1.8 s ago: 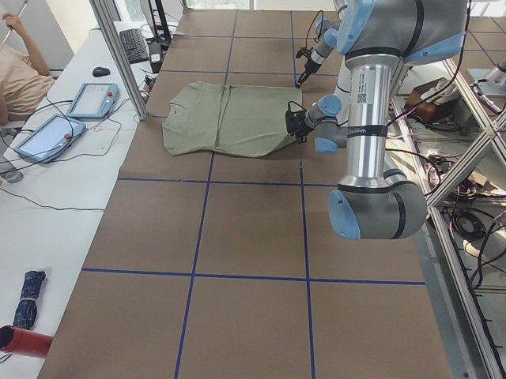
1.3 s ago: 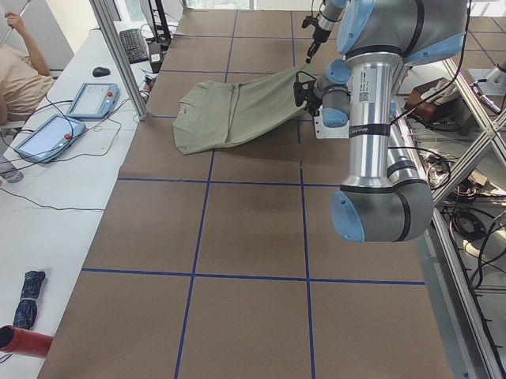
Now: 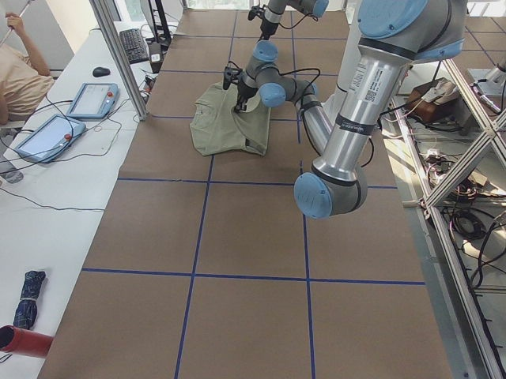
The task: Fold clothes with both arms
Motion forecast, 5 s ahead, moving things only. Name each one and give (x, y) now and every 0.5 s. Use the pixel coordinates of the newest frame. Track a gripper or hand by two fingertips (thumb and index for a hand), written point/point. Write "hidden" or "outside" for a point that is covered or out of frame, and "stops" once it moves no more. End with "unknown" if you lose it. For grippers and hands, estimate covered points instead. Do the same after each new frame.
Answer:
olive green shirt: (232, 119) (231, 119) (231, 119) (230, 118) (230, 118) (230, 118) (230, 118) (230, 118) (230, 118) (227, 121) (221, 127)
long reacher stick: (12, 28) (12, 28) (11, 28) (11, 28) (10, 28) (10, 28) (10, 28) (14, 28) (19, 28) (24, 29) (28, 30)
human hand: (13, 22)/(7, 16) (13, 22)/(7, 16) (13, 22)/(6, 16) (12, 22)/(5, 16) (11, 23)/(4, 17) (11, 23)/(4, 17) (11, 23)/(5, 17) (16, 23)/(10, 17) (24, 23)/(18, 17) (28, 23)/(22, 18) (28, 25)/(23, 18)
robot's left gripper: (236, 110)/(236, 110) (214, 125)/(214, 124) (204, 139)/(204, 139) (201, 140)/(201, 140) (199, 144)/(200, 140) (207, 143)/(213, 129) (236, 149)/(240, 133) (252, 157)/(254, 142) (255, 156)/(256, 145) (255, 151)/(255, 150) (234, 160)/(234, 159)
robot's right gripper: (258, 55)/(258, 55) (229, 66)/(229, 66) (219, 73)/(219, 73) (218, 74)/(218, 74) (217, 77)/(218, 76) (218, 80)/(222, 72) stops

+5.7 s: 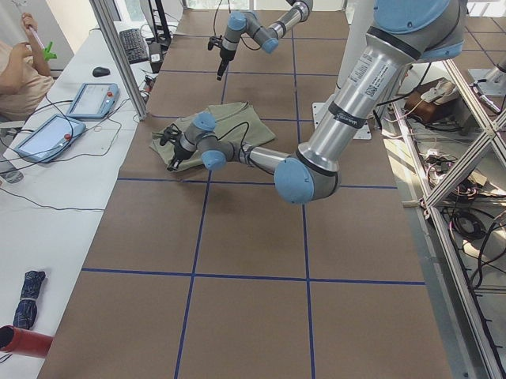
olive green shirt: (212, 135) (208, 139) (203, 143) (199, 147) (198, 148) (198, 148) (198, 148) (198, 148) (214, 140) (232, 131) (244, 125)
long reacher stick: (33, 33) (30, 34) (27, 35) (24, 35) (17, 34) (11, 33) stops
human hand: (29, 26)/(23, 19) (26, 26)/(20, 19) (23, 26)/(17, 19) (20, 26)/(15, 20) (17, 25)/(11, 19) stops
robot's left gripper: (169, 170)/(169, 170) (149, 173)/(151, 171) (164, 169)/(174, 155) (170, 167)/(180, 152) (170, 167)/(180, 152) (171, 168)/(180, 153) (171, 168)/(181, 153) (172, 166)/(182, 151) (174, 165)/(183, 150) stops
robot's right gripper: (219, 81)/(223, 72) (221, 84)/(225, 76) (222, 101)/(229, 94) (227, 112)/(233, 106) (229, 115)/(234, 109) (230, 115)/(233, 112) (231, 115)/(233, 113) (235, 113)/(235, 113) (267, 99)/(267, 99) (285, 95)/(285, 95) (284, 98)/(285, 92)

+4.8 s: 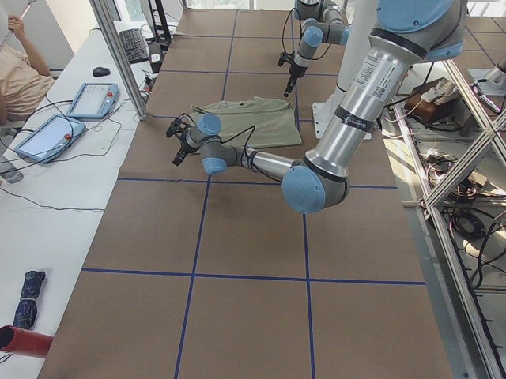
robot's left gripper: (175, 162)/(185, 147) (176, 162)/(186, 147) (177, 162)/(187, 147) (179, 162)/(188, 147) (180, 162)/(189, 147) (180, 162)/(189, 147) (180, 162)/(189, 147) (180, 162)/(189, 147) (189, 155)/(197, 139) (235, 144)/(239, 126) (282, 139)/(276, 121)
robot's right gripper: (285, 97)/(286, 94) (285, 103)/(283, 92) (289, 111)/(283, 100) (287, 109)/(285, 104) (286, 107)/(286, 106) (284, 101)/(284, 101) (285, 96)/(285, 96) (287, 99)/(286, 94) (277, 98)/(276, 88) (273, 92)/(275, 87) (269, 87)/(274, 84)

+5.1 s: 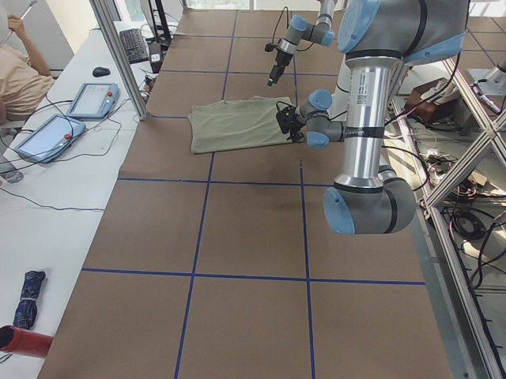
robot's left gripper: (288, 139)/(281, 123) (303, 143)/(295, 129) (305, 142)/(298, 129) (305, 142)/(298, 129) (304, 141)/(298, 130) (303, 140)/(297, 130) (299, 135)/(299, 134) stops
robot's right gripper: (269, 87)/(274, 84) (267, 86)/(272, 84) (267, 86)/(272, 84) (267, 86)/(272, 84) (267, 86)/(272, 84) (267, 86)/(272, 84) (267, 86)/(272, 84) (269, 89)/(276, 87) (280, 99)/(287, 94) (282, 102)/(289, 98) (282, 104)/(288, 100)

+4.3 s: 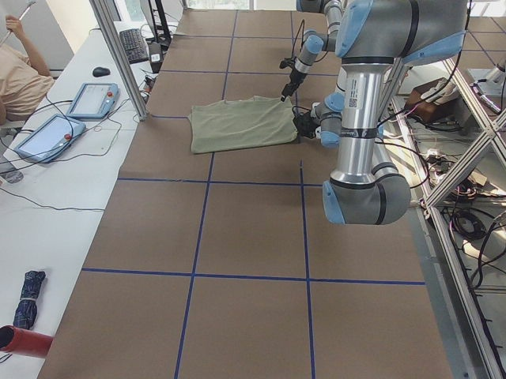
olive green shirt: (244, 125) (244, 125) (244, 125) (244, 125) (244, 123) (244, 122) (249, 121) (254, 120) (256, 121) (252, 123) (249, 124)
robot's left gripper: (298, 133)/(298, 132) (299, 133)/(298, 132) (299, 132)/(298, 132) (299, 132)/(299, 132) (299, 132)/(299, 132) (299, 123)/(299, 123) (306, 98)/(306, 98) (300, 92)/(300, 91) (276, 102)/(276, 101) (249, 112)/(249, 112) (229, 129)/(229, 128)
robot's right gripper: (282, 102)/(289, 97) (282, 103)/(289, 98) (281, 105)/(287, 101) (281, 105)/(285, 103) (282, 104)/(282, 104) (283, 97)/(283, 97) (294, 75)/(294, 75) (290, 72)/(290, 71) (267, 85)/(267, 85) (255, 90)/(255, 90) (244, 99)/(245, 99)

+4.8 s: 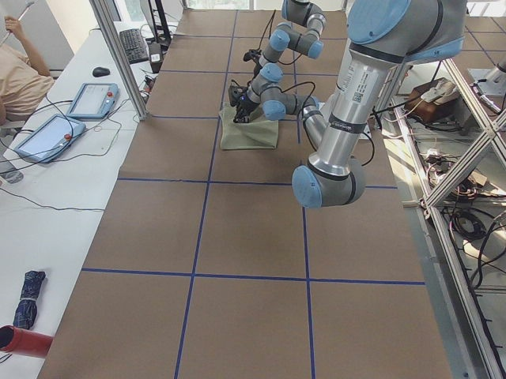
olive green shirt: (249, 124) (247, 125) (246, 125) (244, 125) (239, 123) (234, 122) (229, 120) stops
long reacher stick: (11, 31) (11, 31) (11, 31) (11, 31) (13, 30) (15, 29) (18, 29) (24, 33) (30, 38) (34, 42) (37, 46)
human hand: (13, 24)/(6, 20) (12, 25)/(6, 20) (12, 25)/(5, 20) (11, 26)/(5, 22) (10, 34)/(4, 33) (9, 42)/(4, 44) (9, 49)/(3, 54) (6, 50)/(2, 51) (3, 51)/(0, 47) (5, 51)/(1, 49) (8, 51)/(3, 51)
robot's left gripper: (234, 123)/(234, 122) (226, 136)/(226, 135) (225, 135)/(225, 134) (224, 133)/(226, 120) (223, 132)/(227, 117) (224, 132)/(227, 117) (224, 132)/(227, 117) (224, 133)/(228, 117) (222, 134)/(224, 118) (213, 132)/(213, 118) (208, 137)/(207, 125)
robot's right gripper: (248, 95)/(249, 95) (237, 102)/(238, 102) (232, 100)/(232, 99) (230, 101)/(235, 96) (243, 114)/(247, 103) (237, 115)/(240, 103) (215, 103)/(218, 90) (207, 99)/(210, 87) (205, 96)/(208, 84) (206, 90)/(209, 80) (207, 89)/(210, 79)

